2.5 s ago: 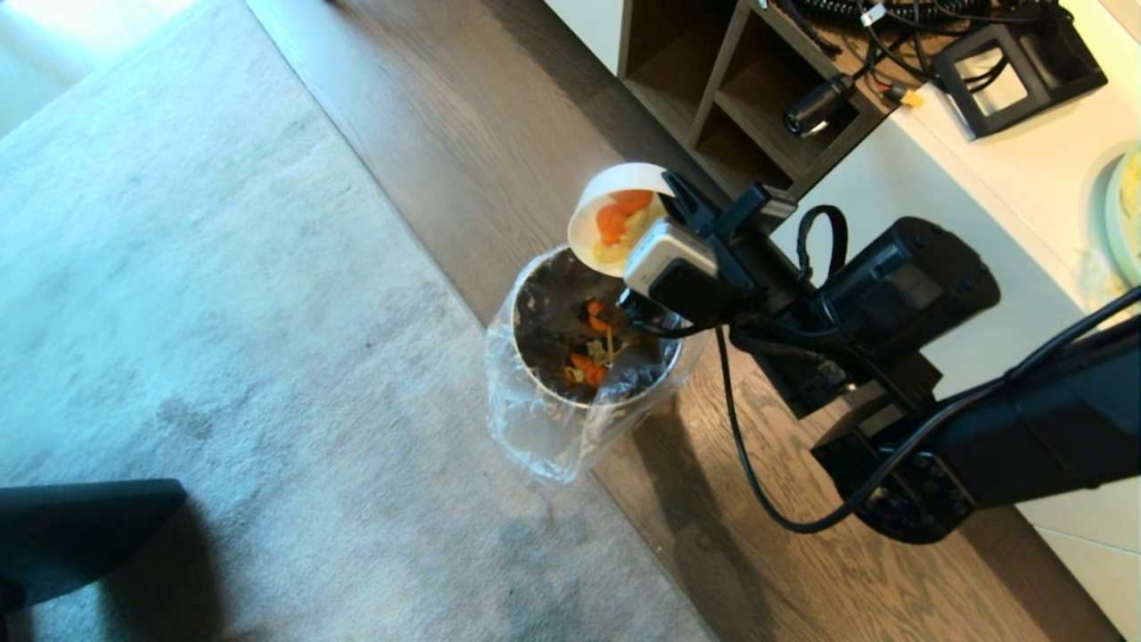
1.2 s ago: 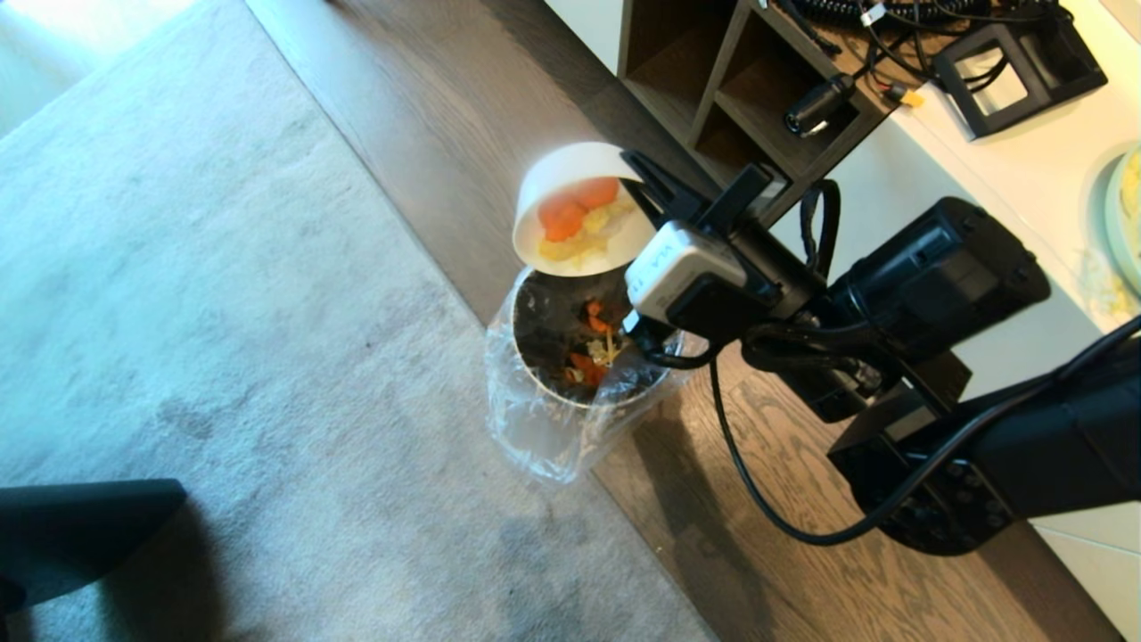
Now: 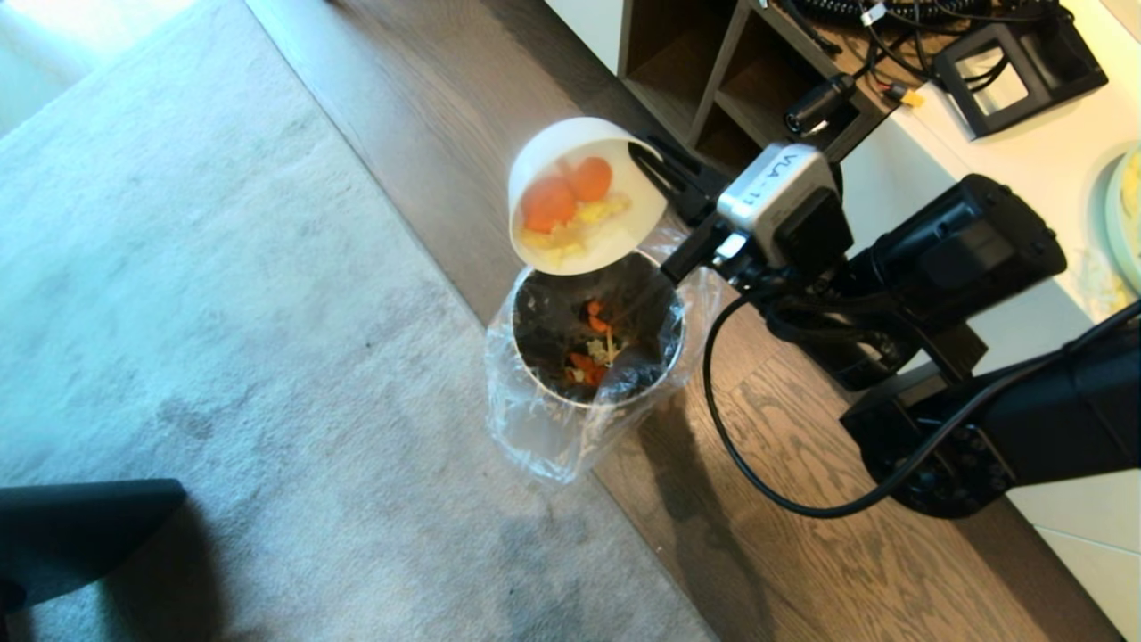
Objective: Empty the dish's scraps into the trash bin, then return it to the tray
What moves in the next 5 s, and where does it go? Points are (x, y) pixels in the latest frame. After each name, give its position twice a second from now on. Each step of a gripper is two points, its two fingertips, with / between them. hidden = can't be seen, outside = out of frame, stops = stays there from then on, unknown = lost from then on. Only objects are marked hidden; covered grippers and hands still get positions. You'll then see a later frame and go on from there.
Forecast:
white bowl: (587, 196) (595, 181) (601, 176) (606, 173) (604, 173) (593, 125) (583, 95) (579, 110) (597, 134) (690, 185) (777, 248)
orange and yellow vegetable scraps: (572, 207) (576, 195) (588, 191) (600, 188) (603, 193) (608, 184) (611, 285) (608, 332) (606, 353) stops
robot's right gripper: (630, 142)/(632, 139) (640, 126)/(643, 124) (646, 137)/(648, 134) (639, 121)/(641, 118) (637, 119)/(639, 116) (627, 58)/(630, 54) (625, 29)/(628, 25) (620, 37)/(623, 33) (640, 70)/(643, 67) (726, 112)/(728, 110) (819, 214)/(821, 213)

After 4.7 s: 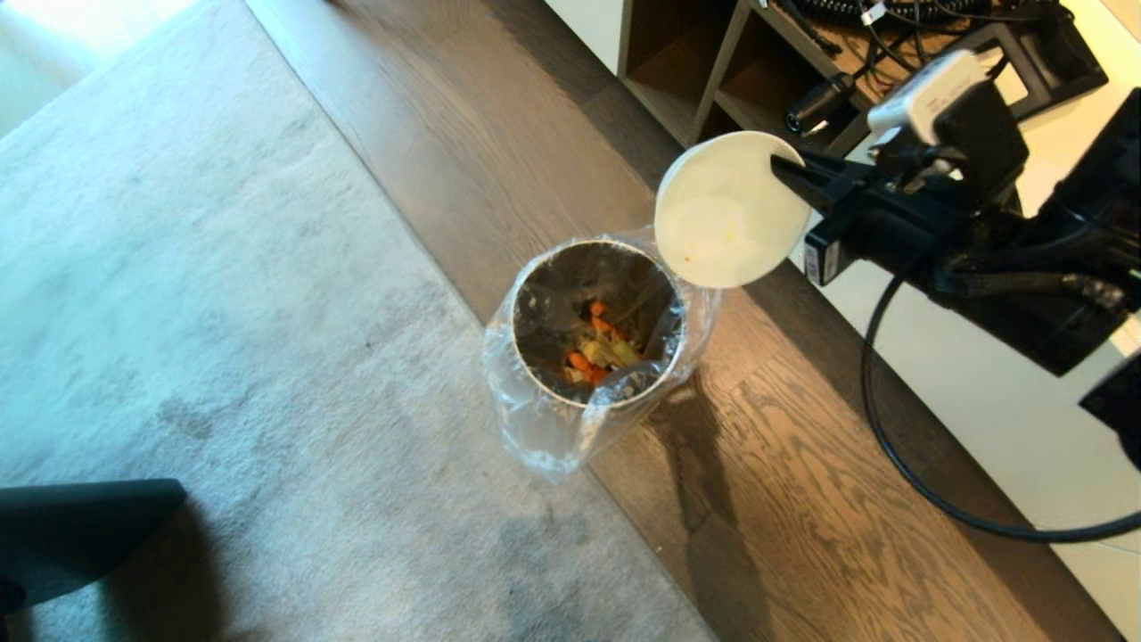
white bowl: (733, 209) (812, 277) (892, 358) (987, 477) (1052, 572) (1063, 620) (1071, 636) (1080, 635) stops
robot's right gripper: (772, 159)/(774, 157) (859, 266)/(861, 266) (930, 337)/(932, 337) (1044, 466)/(1046, 465) (1121, 559)/(1124, 559) outside outside outside stops

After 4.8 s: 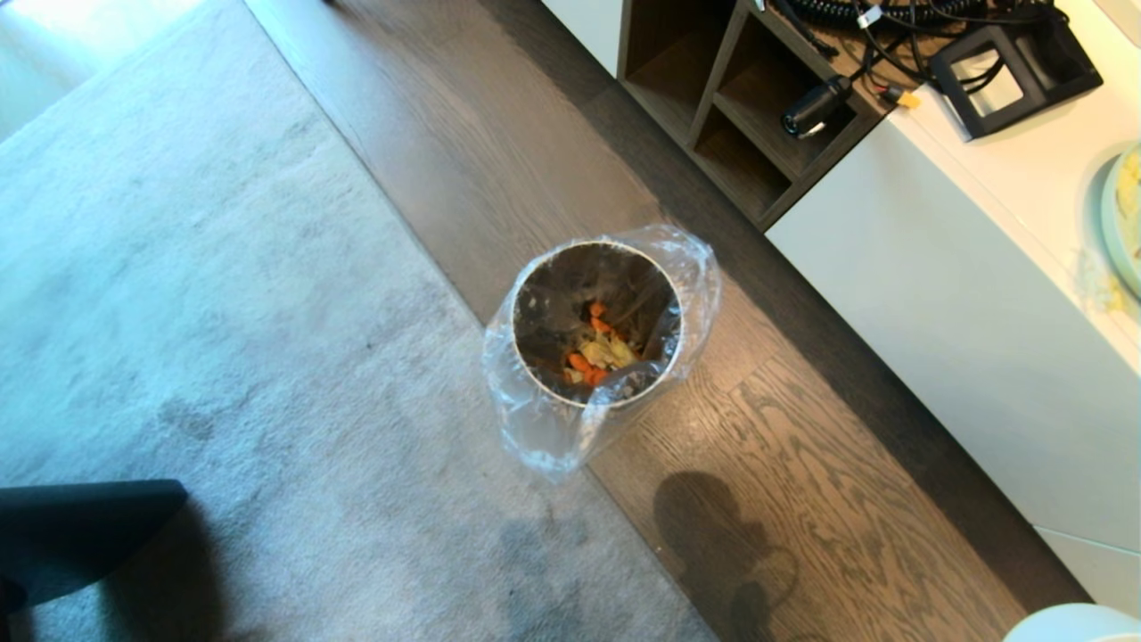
orange and yellow vegetable scraps: (606, 353) (605, 358) (601, 378) (598, 399) (597, 420) (597, 441) (597, 462) (597, 480) hidden hidden hidden

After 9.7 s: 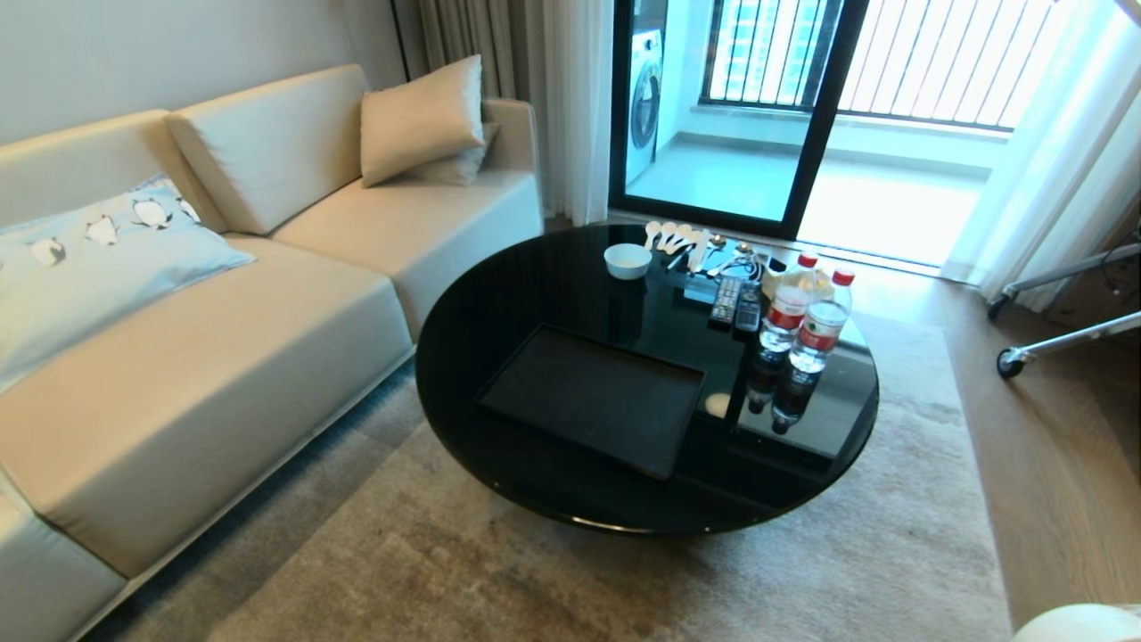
white bowl: (1087, 635) (1087, 635) (1087, 635) (1089, 635) (1089, 635) (1096, 636) (1108, 630) (1090, 587) (972, 523) (781, 513) (675, 498)
robot's right gripper: outside outside outside outside outside outside outside outside (990, 446)/(992, 444) (780, 459)/(781, 457) (704, 472)/(706, 471)

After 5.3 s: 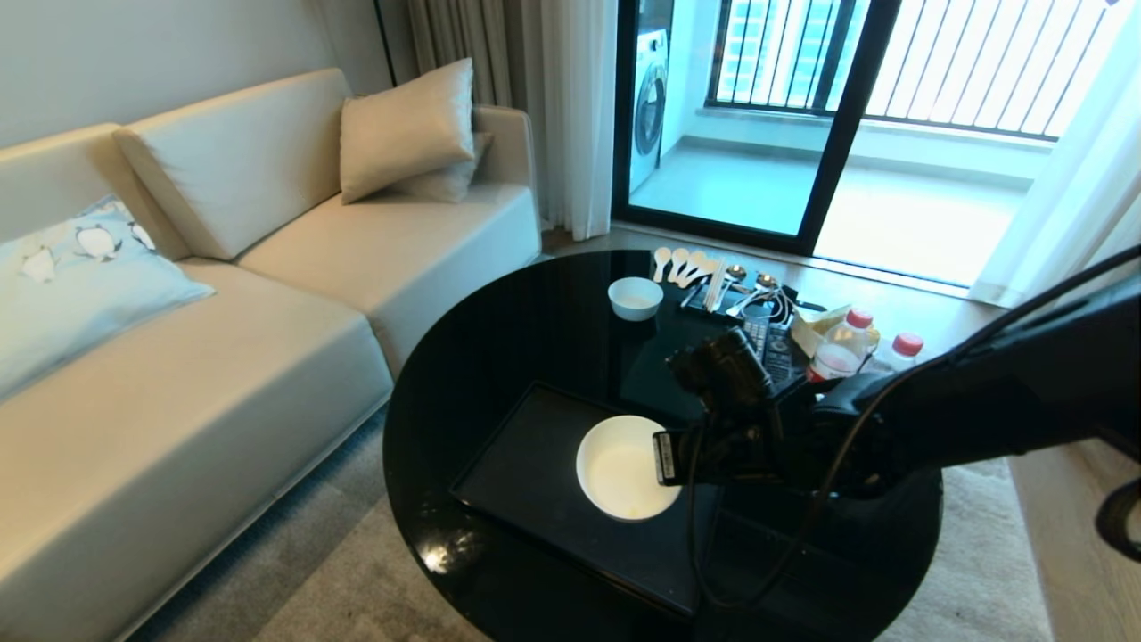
white bowl: (629, 467) (637, 469) (644, 471) (650, 472) stops
robot's right gripper: (671, 457)/(672, 456) (683, 470)/(685, 470) (686, 465)/(687, 465) (693, 469)/(694, 470) (688, 465)/(704, 468) (674, 442)/(722, 450) (696, 430)/(763, 436) (761, 436)/(812, 436) (863, 457)/(865, 457) (932, 461)/(934, 462) (1071, 497)/(1074, 497)

